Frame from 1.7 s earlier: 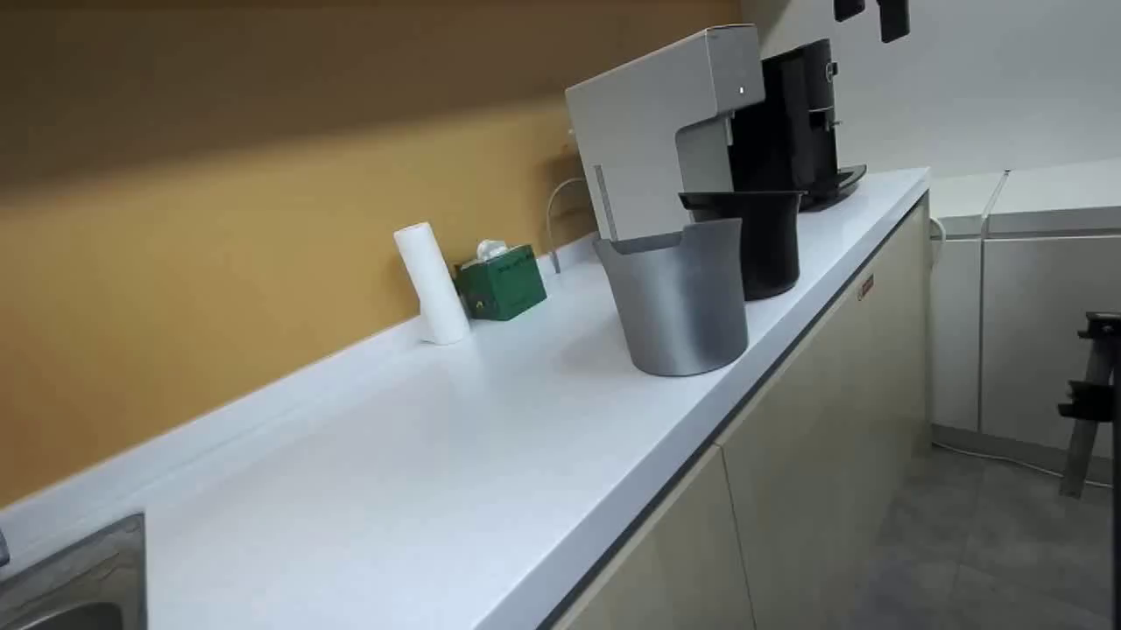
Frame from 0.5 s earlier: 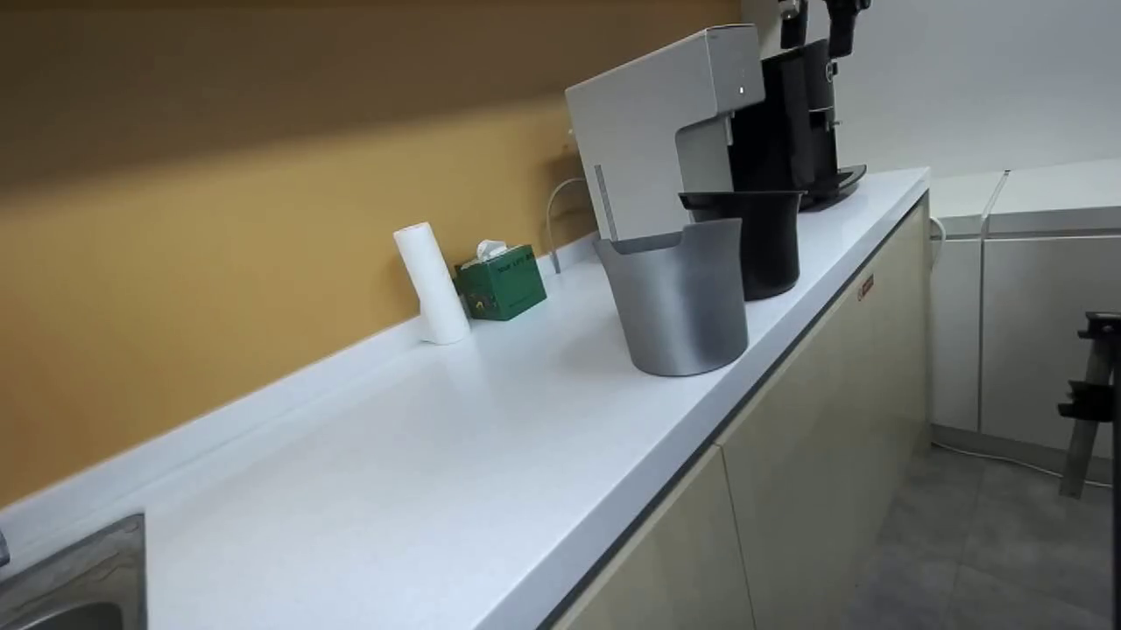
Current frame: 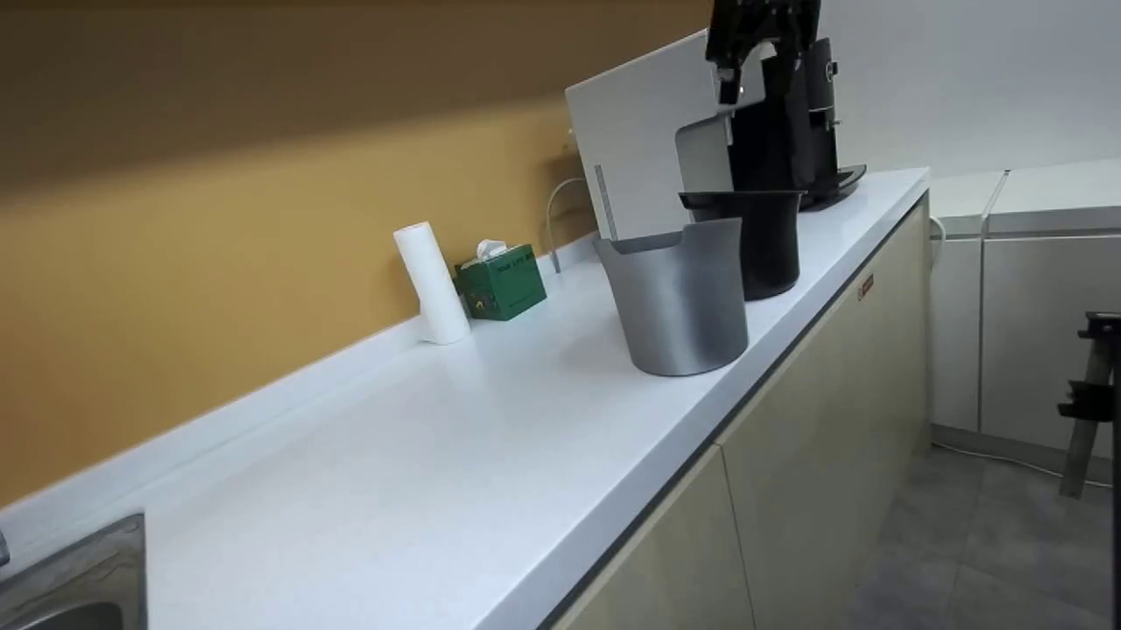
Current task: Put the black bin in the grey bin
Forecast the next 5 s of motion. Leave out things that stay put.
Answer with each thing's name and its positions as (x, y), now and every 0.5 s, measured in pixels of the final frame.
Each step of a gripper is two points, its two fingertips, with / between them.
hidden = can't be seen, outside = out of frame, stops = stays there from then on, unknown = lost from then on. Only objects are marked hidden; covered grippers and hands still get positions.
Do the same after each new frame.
black bin: (746, 243) (746, 243) (746, 243) (746, 243) (746, 243) (746, 243) (746, 243) (746, 243) (746, 243) (738, 247) (721, 228)
black robot gripper: (729, 101)/(783, 96) (730, 129)/(785, 116) (723, 144)/(780, 129) (716, 159)/(776, 143) (727, 178)/(783, 164) (730, 185)/(786, 171) (730, 192)/(786, 178) (729, 202)/(782, 193) (729, 212)/(781, 205) (740, 220)/(760, 218) (731, 207)/(746, 207)

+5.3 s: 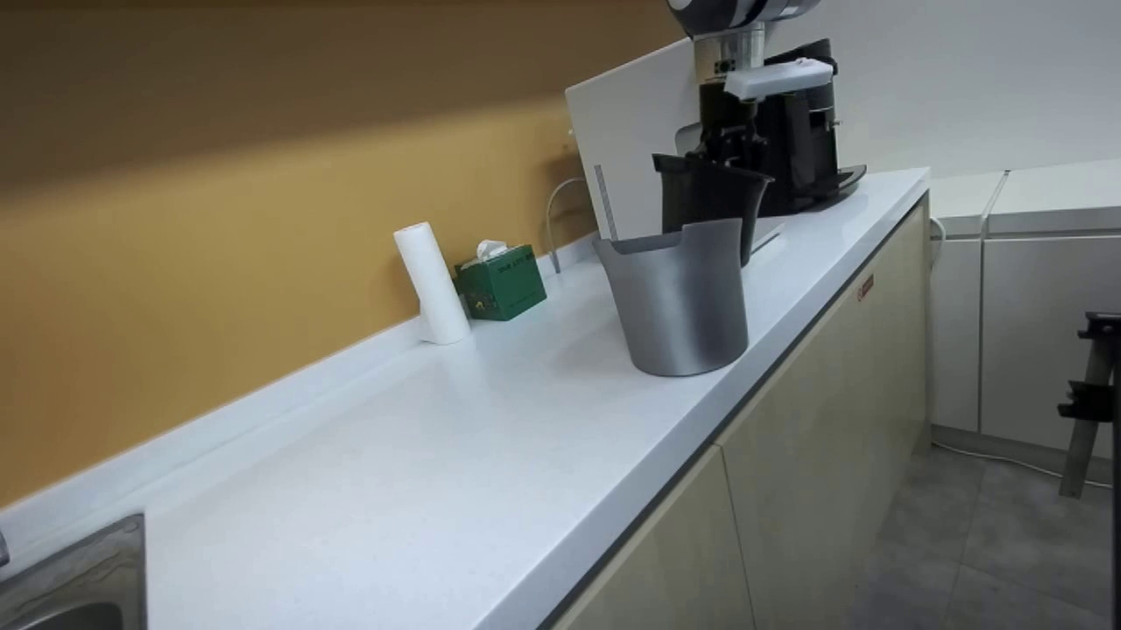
black bin: (709, 215) (685, 159) (669, 105) (666, 91) (677, 112) (672, 134) (660, 155) (656, 175) (663, 194) (669, 216) (673, 243)
black robot gripper: (723, 198)/(737, 198) (693, 132)/(706, 131) (670, 63)/(681, 61) (663, 46)/(673, 44) (670, 74)/(680, 72) (666, 96)/(676, 94) (658, 116)/(668, 112) (656, 135)/(667, 132) (662, 155)/(672, 151) (666, 177)/(677, 173) (669, 203)/(680, 198)

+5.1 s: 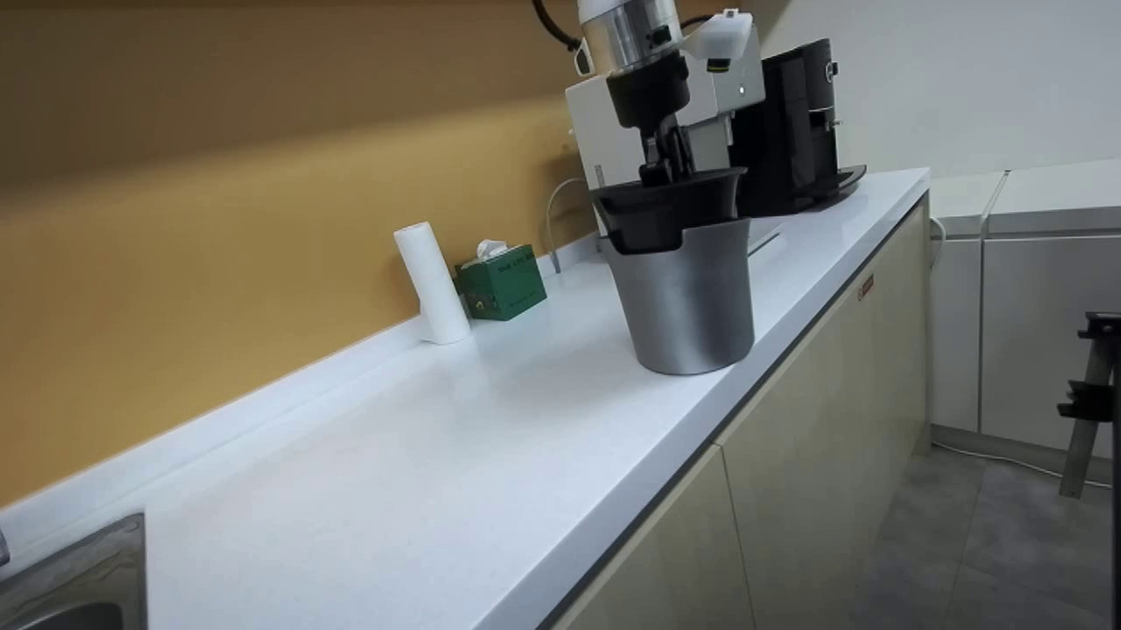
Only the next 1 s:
black bin: (674, 250) (681, 279) (683, 290)
black robot gripper: (669, 210)/(681, 205) (660, 221)/(677, 205) (634, 198)/(661, 173)

